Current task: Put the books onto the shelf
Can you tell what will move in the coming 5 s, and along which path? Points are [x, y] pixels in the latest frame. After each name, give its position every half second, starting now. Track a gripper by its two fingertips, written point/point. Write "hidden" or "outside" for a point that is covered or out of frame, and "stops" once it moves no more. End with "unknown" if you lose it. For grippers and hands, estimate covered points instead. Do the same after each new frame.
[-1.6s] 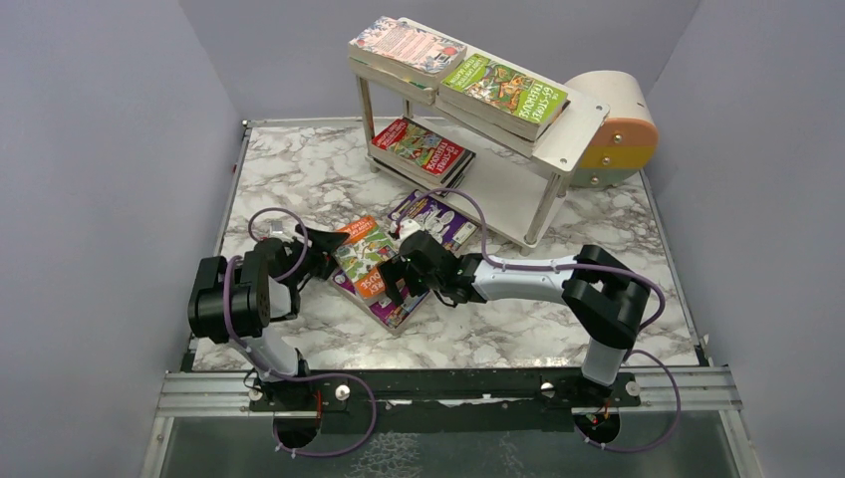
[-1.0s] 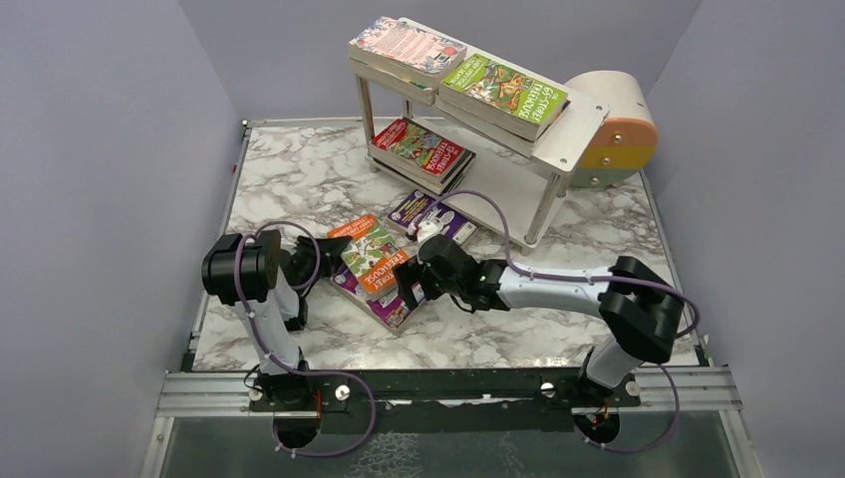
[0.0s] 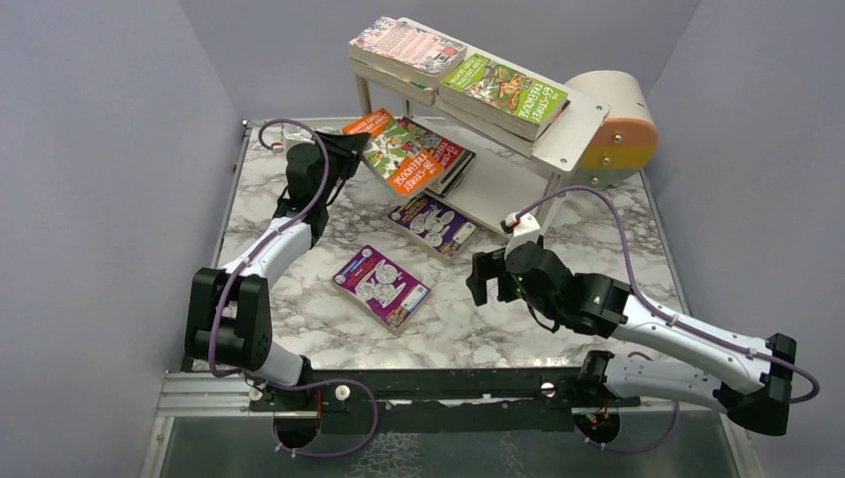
orange treehouse book: [393, 153] [430, 161] [464, 171] [484, 188] [496, 193] [499, 189] [496, 195] [494, 202] stops
robot's left gripper: [364, 139]/[365, 134] [398, 144]/[400, 139] [436, 158]/[438, 154] [459, 184]/[461, 180] [471, 184]/[473, 180] [473, 183]/[475, 179] [472, 188]/[474, 184] [467, 200]/[472, 189] [454, 207]/[466, 180] [433, 221]/[447, 193] [445, 228]/[459, 198]
robot's right gripper: [469, 280]/[508, 267] [491, 276]/[533, 267] [523, 252]/[568, 249] [551, 238]/[596, 240] [560, 240]/[605, 242] [563, 243]/[607, 245] [562, 244]/[606, 246] [559, 247]/[604, 249] [553, 251]/[598, 252] [536, 251]/[582, 251] [529, 253]/[574, 252]

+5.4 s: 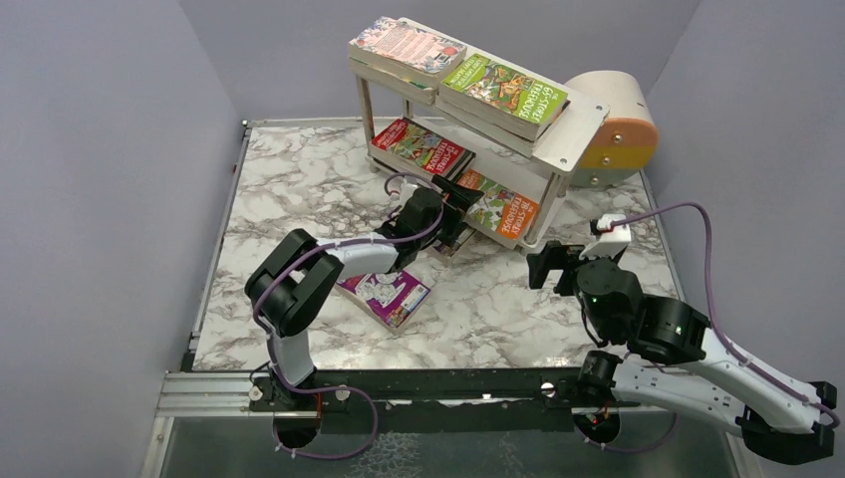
robot's left gripper: [467, 223]/[481, 193] [477, 226]/[493, 198] [479, 223]/[495, 195] [479, 221]/[495, 192] [476, 216]/[491, 187] [473, 215]/[489, 186] [470, 213]/[485, 184] [468, 212]/[483, 182] [428, 207]/[445, 177] [362, 225]/[383, 197] [324, 254]/[345, 225]
robot's right gripper: [530, 254]/[574, 253] [533, 254]/[577, 254] [535, 255]/[579, 256] [536, 255]/[579, 256] [535, 255]/[578, 256] [533, 257]/[577, 258] [532, 259]/[575, 259] [530, 260]/[573, 260] [500, 275]/[542, 267] [449, 301]/[485, 285] [424, 308]/[457, 291]

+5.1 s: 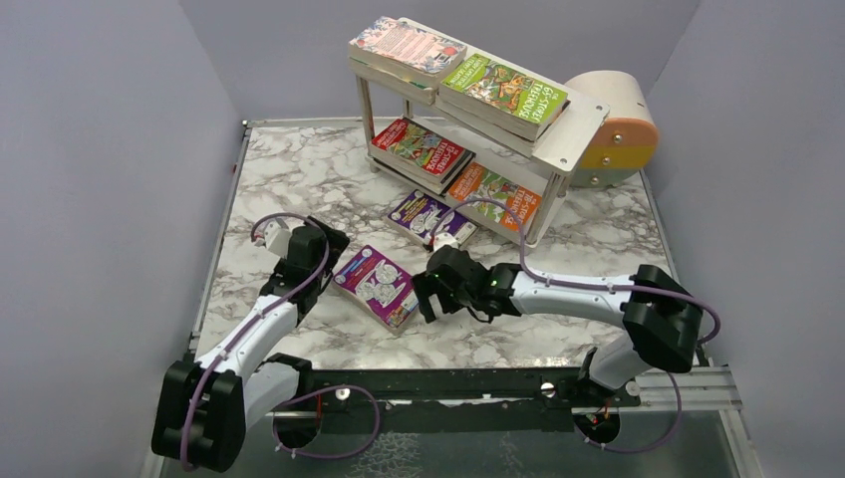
robot's left gripper: [322, 262]/[342, 233] [330, 275]/[349, 246] [329, 280]/[349, 253] [335, 284]/[351, 263] [340, 285]/[354, 267] [347, 277]/[353, 268] stops
robot's right gripper: [421, 309]/[454, 291] [418, 313]/[450, 294] [409, 309]/[441, 291] [409, 309]/[441, 291] [407, 307]/[439, 290] [407, 308]/[439, 291] [407, 308]/[439, 291] [409, 293]/[443, 277] [395, 279]/[427, 265] [388, 285]/[418, 274] [385, 291]/[412, 280]

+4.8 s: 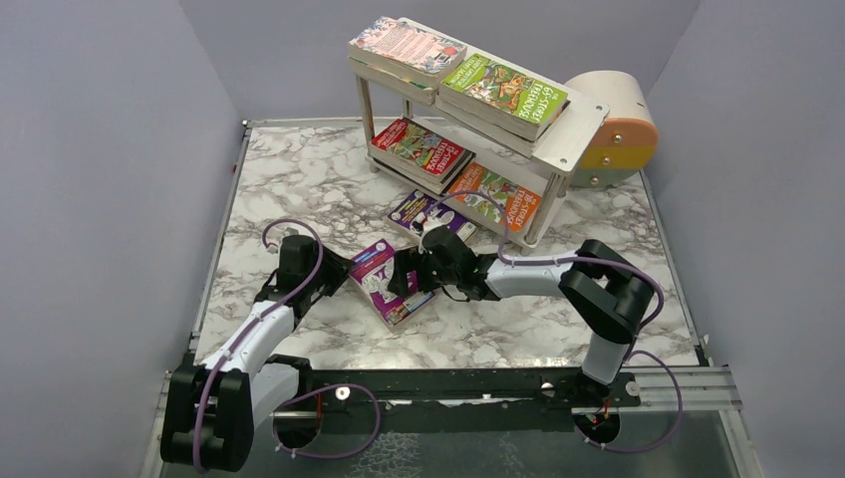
magenta paperback book: [389, 283] [380, 283] [382, 277] [383, 274] [383, 268] [385, 265] [386, 264] [388, 261] [394, 253] [404, 244] [411, 237]
robot's left gripper: [350, 272]/[356, 264] [353, 271]/[358, 264] [356, 262]/[358, 261] [358, 260]/[359, 258] [363, 247]/[363, 246] [366, 241]/[366, 240] [368, 241]/[368, 239] [369, 238]/[369, 237] [372, 233]/[372, 232] [371, 237]/[382, 214] [364, 234]/[379, 214]
robot's right gripper: [388, 288]/[417, 278] [380, 295]/[405, 283] [384, 293]/[410, 281] [410, 287]/[436, 283] [410, 292]/[433, 292] [408, 289]/[429, 292] [402, 287]/[417, 289] [403, 287]/[412, 289] [408, 288]/[411, 289] [417, 282]/[420, 282] [433, 265]/[436, 266]

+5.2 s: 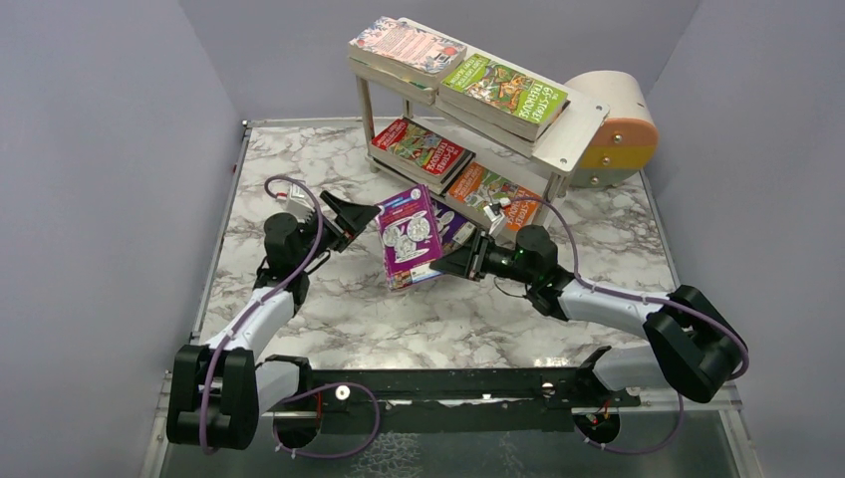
magenta paperback book: [409, 238] [400, 232] [392, 231] [391, 227] [392, 231] [392, 225] [419, 217] [455, 204] [480, 180] [499, 178] [499, 182]
robot's left gripper: [365, 224]/[379, 208] [368, 225]/[381, 212] [370, 221]/[381, 209] [373, 214]/[377, 209] [377, 213]/[378, 211] [374, 210]/[376, 207] [397, 195]/[400, 191] [435, 191]/[438, 187] [459, 174]/[461, 169] [474, 175]/[477, 170] [480, 183]/[482, 179]
robot's right gripper: [431, 265]/[433, 266] [427, 258]/[428, 259] [422, 253]/[421, 256] [421, 252]/[421, 254] [421, 255]/[422, 257] [435, 249]/[439, 255] [478, 235]/[501, 238] [517, 239]/[548, 249] [543, 236]/[574, 248] [553, 238]/[585, 250] [554, 240]/[586, 253]

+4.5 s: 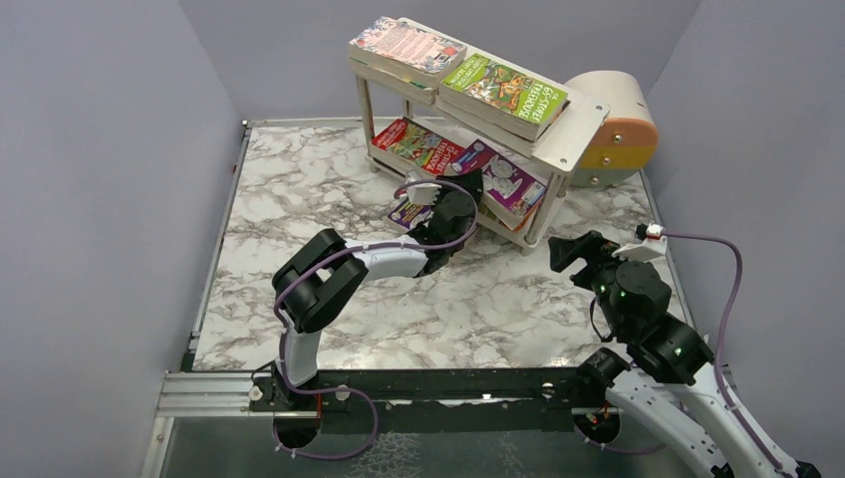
magenta paperback book: [499, 178] [499, 182] [498, 186] [497, 189] [496, 192] [494, 194] [491, 198] stops
robot's left gripper: [474, 175]/[477, 170] [480, 183]/[482, 179] [479, 185]/[481, 180] [476, 189]/[478, 185] [474, 195]/[481, 175] [468, 199]/[476, 176] [461, 205]/[469, 180] [454, 212]/[466, 182] [449, 221]/[467, 190] [458, 219]/[479, 188] [459, 224]/[481, 192]

